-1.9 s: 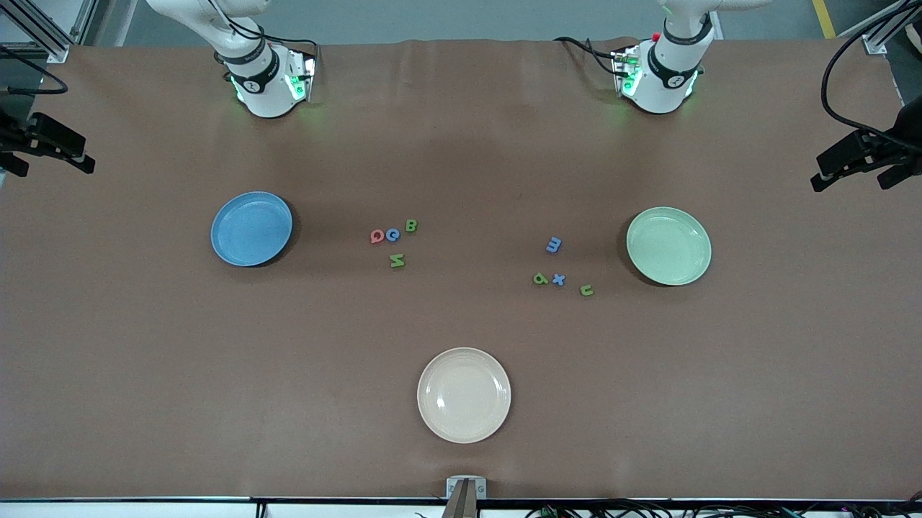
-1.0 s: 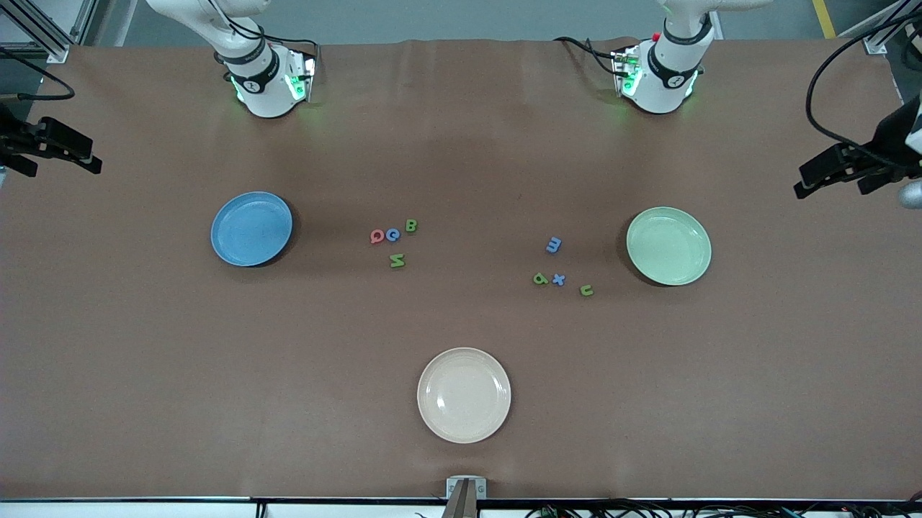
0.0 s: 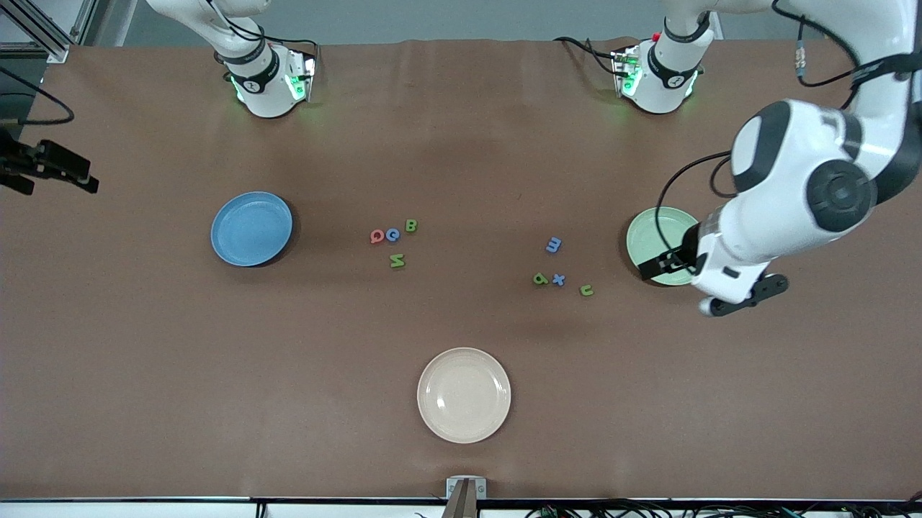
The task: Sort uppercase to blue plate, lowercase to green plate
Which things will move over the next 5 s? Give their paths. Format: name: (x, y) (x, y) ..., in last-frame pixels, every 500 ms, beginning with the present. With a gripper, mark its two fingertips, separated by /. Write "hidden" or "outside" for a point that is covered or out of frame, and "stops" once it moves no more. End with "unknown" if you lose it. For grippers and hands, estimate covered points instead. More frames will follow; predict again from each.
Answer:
robot's left gripper: (646, 272)/(689, 256) (591, 287)/(630, 271) (581, 300)/(618, 285) (578, 302)/(608, 289) (578, 298)/(602, 288) (575, 295)/(597, 286) (575, 293)/(594, 285) (575, 296)/(592, 289) (575, 297)/(590, 291) (578, 299)/(588, 295) (606, 288)/(617, 284)
robot's right gripper: (36, 190)/(96, 188) (66, 232)/(119, 232) (93, 236)/(142, 238) (124, 226)/(166, 242) (167, 218)/(205, 244) (258, 225)/(290, 255) (337, 221)/(362, 254) (390, 234)/(406, 265) (390, 243)/(403, 271) (392, 249)/(402, 274) (394, 251)/(403, 275)

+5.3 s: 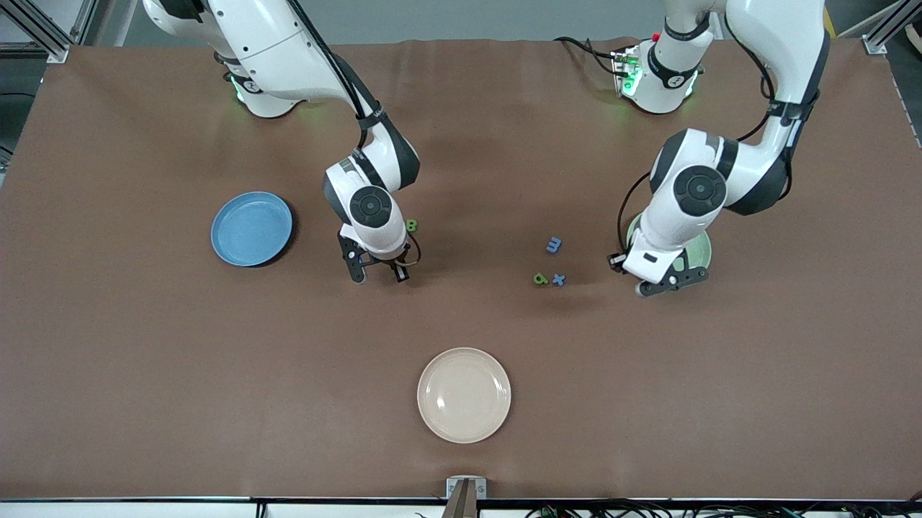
green letter N: (396, 260) hidden hidden hidden hidden hidden hidden hidden (246, 223) stops
robot's left gripper: (624, 271)/(636, 268) (648, 237)/(660, 236) (651, 234)/(662, 234) (650, 232)/(661, 232) (649, 230)/(666, 230) (634, 241)/(665, 242) (574, 268)/(609, 256) (533, 285)/(562, 264) (524, 296)/(549, 272) (528, 293)/(547, 275) (530, 290)/(546, 274)
robot's right gripper: (397, 257)/(402, 271) (387, 251)/(393, 262) (322, 232)/(331, 241) (264, 215)/(275, 222) (235, 215)/(248, 223) (235, 213)/(265, 232) (314, 214)/(338, 240) (359, 214)/(380, 243) (368, 214)/(391, 239) (365, 215)/(389, 239) (366, 222)/(387, 244)

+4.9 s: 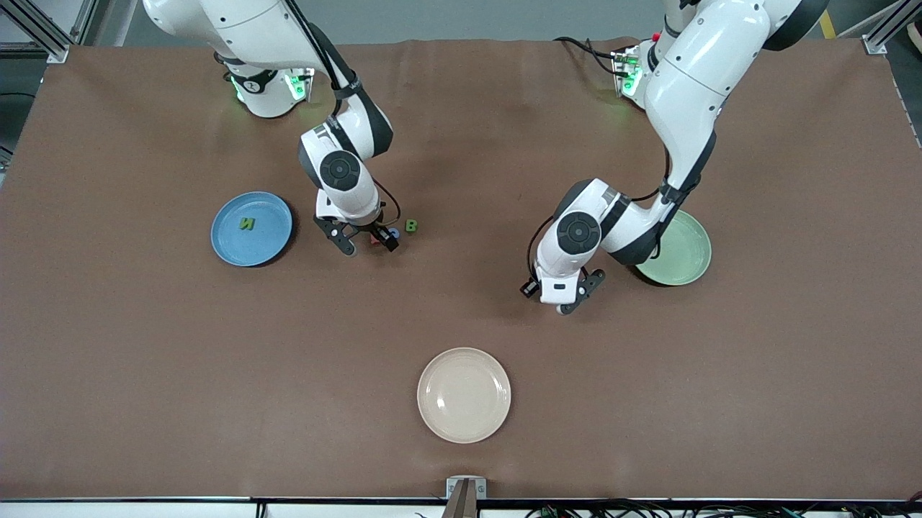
red letter Q: (377, 236) (377, 236) (376, 236) (375, 236) hidden hidden hidden (269, 213) hidden (269, 213) (269, 213)
robot's left gripper: (530, 290)/(546, 274) (533, 288)/(542, 278) (537, 286)/(544, 279) (575, 271)/(584, 264) (631, 249)/(642, 246) (670, 247)/(682, 246) (669, 242)/(680, 243) (665, 239)/(676, 241) (668, 238)/(680, 240) (651, 240)/(687, 245) (600, 262)/(638, 257)
robot's right gripper: (366, 222)/(387, 244) (368, 226)/(385, 243) (371, 230)/(381, 240) (353, 229)/(364, 239) (292, 225)/(305, 234) (263, 215)/(277, 223) (251, 212)/(272, 223) (243, 215)/(277, 233) (295, 216)/(323, 241) (340, 222)/(362, 252) (372, 228)/(390, 258)

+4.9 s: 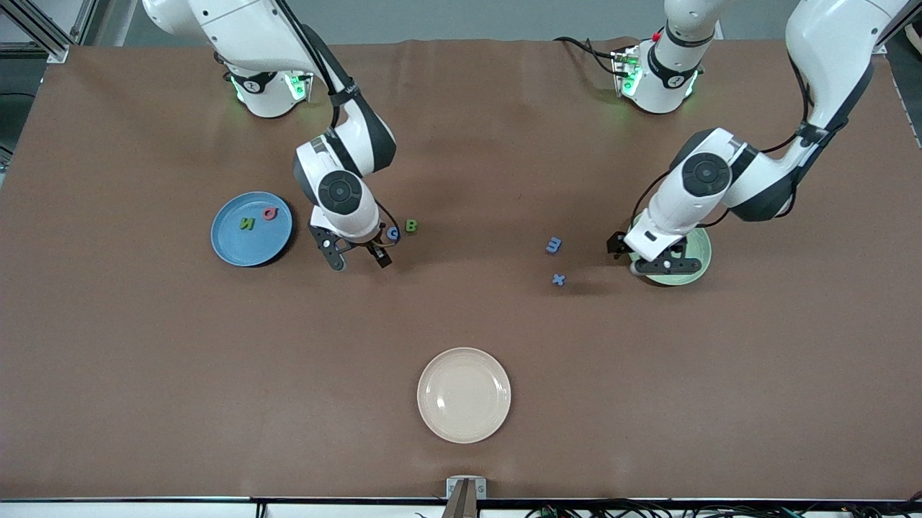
robot's left gripper: (616, 257)/(655, 256) (564, 275)/(598, 262) (544, 289)/(572, 273) (547, 291)/(571, 277) (548, 287)/(568, 276) (552, 285)/(563, 278) (557, 288)/(568, 282) (587, 270)/(599, 265) (614, 256)/(627, 253) (641, 251)/(655, 250) (642, 248)/(655, 247)
robot's right gripper: (365, 227)/(384, 258) (381, 227)/(397, 256) (381, 228)/(394, 256) (389, 222)/(402, 249) (392, 222)/(404, 245) (394, 227)/(401, 241) (395, 228)/(401, 239) (363, 220)/(371, 231) (303, 223)/(314, 233) (265, 227)/(277, 235) (260, 218)/(273, 226)

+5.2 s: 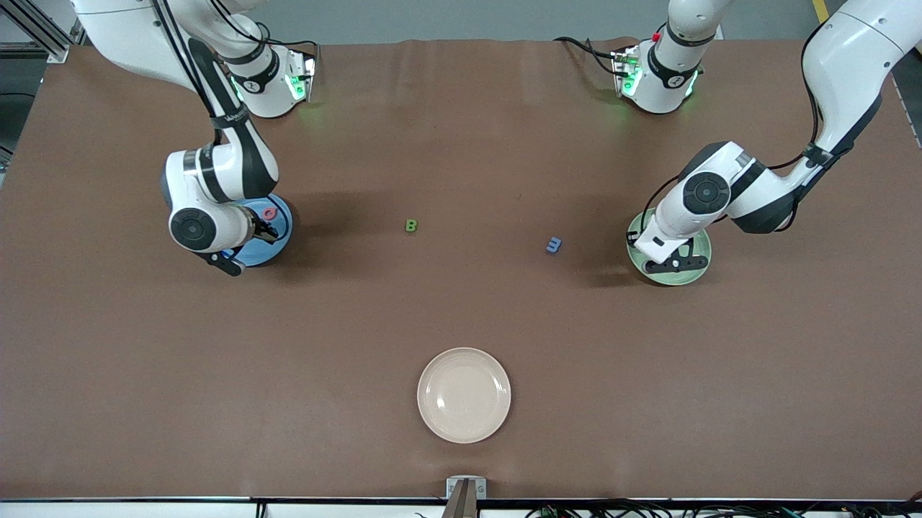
robot's left gripper: (642, 247)/(655, 245) (645, 247)/(659, 245) (626, 247)/(659, 245) (576, 245)/(613, 236) (550, 252)/(581, 234) (549, 260)/(571, 233) (544, 263)/(562, 234) (543, 257)/(558, 234) (545, 256)/(557, 238) (547, 255)/(555, 243) (560, 264)/(570, 254)
robot's right gripper: (254, 218)/(266, 226) (242, 215)/(268, 231) (251, 213)/(282, 234) (303, 220)/(334, 241) (355, 227)/(386, 247) (389, 222)/(422, 235) (386, 226)/(420, 229) (397, 224)/(427, 225) (398, 223)/(422, 224) (402, 224)/(420, 225) (402, 224)/(412, 225)

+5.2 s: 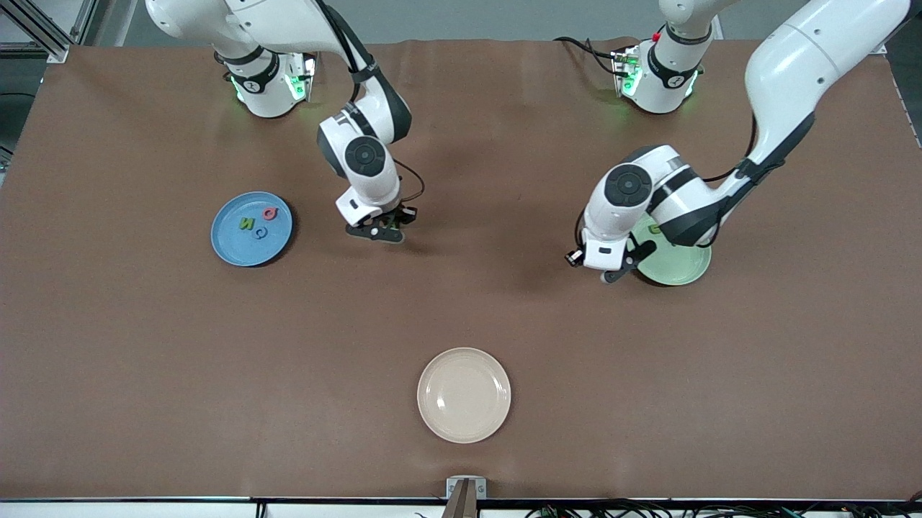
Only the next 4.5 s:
green letter B: (393, 223) hidden hidden hidden (274, 227) stops
robot's left gripper: (579, 262)/(591, 253) (634, 258)/(650, 253) (668, 253)/(684, 251) (673, 259)/(690, 258) (666, 263)/(682, 262) (662, 263)/(686, 262) (662, 268)/(698, 266) (663, 274)/(700, 271) (673, 265)/(710, 265) (703, 255)/(742, 257)
robot's right gripper: (388, 222)/(399, 224) (312, 221)/(323, 222) (258, 214)/(270, 214) (263, 216)/(274, 216) (264, 220)/(275, 220) (267, 224)/(278, 224) (266, 225)/(280, 226) (252, 220)/(289, 222) (224, 218)/(266, 220) (174, 226)/(222, 229)

